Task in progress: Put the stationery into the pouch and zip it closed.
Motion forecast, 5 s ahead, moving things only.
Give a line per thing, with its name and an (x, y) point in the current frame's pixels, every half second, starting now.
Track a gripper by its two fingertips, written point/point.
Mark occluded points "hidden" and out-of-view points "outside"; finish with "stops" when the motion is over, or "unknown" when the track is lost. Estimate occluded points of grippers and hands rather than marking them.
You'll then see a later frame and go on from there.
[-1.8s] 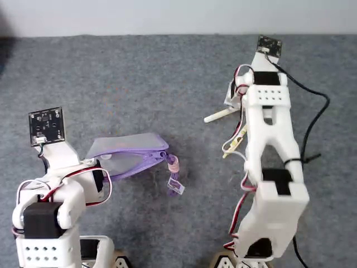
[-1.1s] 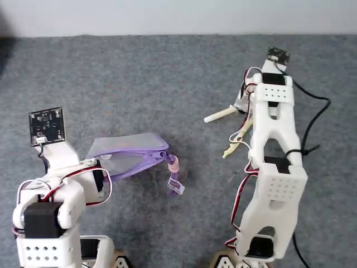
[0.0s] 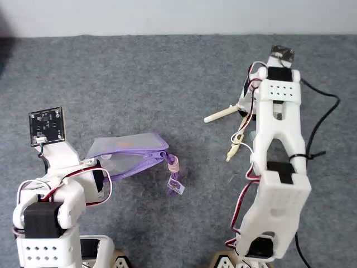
yellow giraffe-patterned pen: (242, 130) (226, 124) (197, 132) (211, 164) (180, 127) (122, 133) (117, 145) (123, 157) stops
right gripper: (246, 117)/(252, 120) (229, 101)/(236, 104) (196, 106)/(206, 104) (211, 143)/(222, 140) (180, 114)/(192, 109) (117, 128)/(127, 119) (111, 141)/(122, 129) (132, 147)/(149, 127) (175, 119)/(179, 116) (230, 125)/(237, 126) (249, 121)/(262, 129)

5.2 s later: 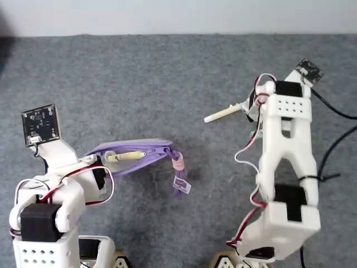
mint green eraser: (265, 133) (263, 131) (263, 128) (261, 124) (236, 123) (189, 138) (141, 142) (121, 150) (118, 156) (120, 162) (121, 162)
right gripper: (253, 119)/(269, 130) (257, 122)/(268, 131) (260, 123)/(269, 130) (259, 118)/(268, 124) (233, 117)/(244, 121) (183, 139)/(197, 137) (138, 148)/(153, 140) (117, 158)/(131, 148) (116, 159)/(129, 145) (137, 150)/(149, 135) (210, 112)/(217, 111)

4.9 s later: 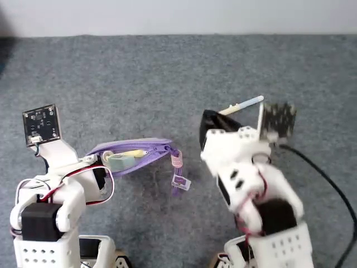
purple translucent zipper pouch: (127, 157) (127, 157) (127, 157) (127, 157) (127, 157) (127, 155) (127, 144) (136, 134) (141, 133) stops
yellow giraffe-patterned pen: (128, 155) (128, 155) (128, 155) (128, 155) (128, 155) (128, 153) (128, 144) (138, 136) (143, 135) stops
mint green eraser: (121, 162) (121, 162) (121, 162) (121, 162) (121, 162) (121, 161) (120, 151) (130, 143) (137, 140) stops
cream and light blue pen: (234, 109) (234, 109) (234, 109) (234, 109) (236, 115) (236, 130) (223, 121) (197, 110) (154, 88) (142, 88) (146, 99)
left gripper: (92, 162)/(88, 164) (92, 162)/(88, 164) (92, 162)/(88, 164) (92, 162)/(88, 164) (92, 162)/(88, 164) (92, 160)/(88, 162) (93, 150)/(88, 152) (103, 141)/(98, 143) (108, 140)/(104, 141) stops
right gripper: (205, 113)/(210, 112) (233, 104)/(244, 109) (241, 100)/(254, 107) (245, 100)/(258, 109) (249, 105)/(258, 114) (243, 117)/(249, 121) (229, 103)/(236, 106) (202, 75)/(212, 76) (153, 58)/(165, 58) (138, 64)/(151, 61) (141, 84)/(154, 78)

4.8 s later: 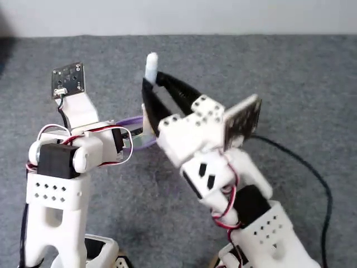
purple translucent zipper pouch: (143, 132) (143, 133) (143, 133) (143, 133) (144, 133) (144, 132) (143, 131) (135, 130) stops
yellow giraffe-patterned pen: (145, 134) (145, 134) (145, 135) (145, 135) (146, 136) (146, 137) (143, 137) (131, 136) stops
mint green eraser: (139, 140) (139, 140) (139, 140) hidden (137, 141) (134, 142) (130, 142) (121, 140) stops
cream and light blue pen: (149, 98) (142, 102) (136, 107) (128, 96) (138, 119) (139, 125) (138, 129) (130, 129) stops
left gripper: (110, 139)/(106, 140) (110, 139)/(106, 140) (110, 139)/(106, 140) (110, 139)/(106, 140) (110, 139)/(106, 140) (111, 138)/(106, 139) (109, 137)/(104, 138) (100, 135)/(96, 137) stops
right gripper: (144, 80)/(158, 74) (135, 89)/(147, 82) (125, 99)/(137, 90) (114, 84)/(126, 76) (134, 112)/(147, 107) (166, 107)/(175, 104) (194, 112)/(200, 110) (201, 146)/(209, 143) (184, 142)/(201, 134) (172, 139)/(192, 127) (168, 130)/(188, 119)

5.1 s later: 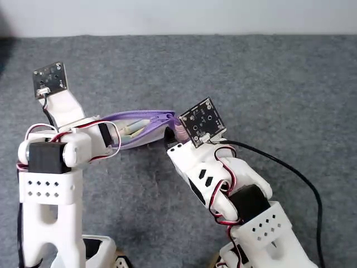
purple translucent zipper pouch: (134, 130) (134, 130) (134, 129) (134, 130) (135, 130) (135, 130) (135, 130) (135, 130) (135, 130) (141, 137) (145, 144)
yellow giraffe-patterned pen: (131, 136) (131, 136) (130, 135) (130, 135) (131, 136) (131, 136) (131, 136) (131, 136) (131, 135) (142, 140) (148, 142)
mint green eraser: (121, 140) (121, 140) (120, 140) (121, 140) (121, 140) (121, 140) (121, 140) (121, 140) (122, 140) (129, 151) (133, 157)
cream and light blue pen: (129, 129) (129, 130) (130, 128) (131, 128) (131, 130) (131, 130) (131, 130) (131, 130) (132, 129) (137, 135) (140, 143)
left gripper: (99, 135)/(95, 137) (99, 135)/(95, 137) (99, 135)/(95, 137) (100, 135)/(95, 137) (100, 135)/(95, 137) (100, 135)/(95, 137) (100, 135)/(95, 137) (100, 135)/(95, 137) (100, 135)/(96, 137) (122, 133)/(93, 138) (117, 135)/(78, 143)
right gripper: (168, 128)/(188, 117) (168, 127)/(180, 119) (165, 123)/(177, 116) (165, 127)/(182, 118) (175, 131)/(187, 123) (174, 131)/(186, 123) (173, 131)/(186, 123) (172, 128)/(184, 121) (172, 125)/(183, 120) (177, 121)/(186, 117) (177, 112)/(187, 104)

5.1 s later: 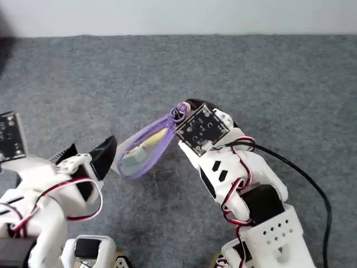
purple translucent zipper pouch: (145, 145) (151, 145) (156, 137) (173, 143) (177, 144) (180, 147) (183, 151) (185, 145) (182, 141) (175, 129) (173, 143)
yellow giraffe-patterned pen: (149, 142) (153, 140) (161, 139) (178, 156) (185, 158) (189, 164) (192, 172) (191, 164) (189, 155) (183, 145) (184, 165)
mint green eraser: (134, 158) (146, 157) hidden (173, 164) hidden hidden hidden hidden hidden hidden hidden
cream and light blue pen: (141, 145) (148, 142) hidden (177, 155) hidden hidden hidden hidden hidden hidden hidden
left gripper: (114, 136)/(74, 144) (128, 149)/(89, 157) (158, 139)/(119, 143) (157, 145)/(121, 146) (172, 155)/(137, 150) (176, 163)/(145, 156) (175, 171)/(149, 163) (172, 166)/(150, 159) (179, 164)/(158, 156) (180, 143)/(161, 142) (166, 157)/(148, 152)
right gripper: (177, 109)/(187, 101) (175, 99)/(186, 88) (166, 96)/(178, 84) (173, 114)/(186, 106) (179, 119)/(192, 112) (188, 130)/(202, 121) (198, 144)/(212, 133) (195, 120)/(209, 110) (180, 98)/(194, 88) (168, 97)/(182, 86) (171, 129)/(185, 118)

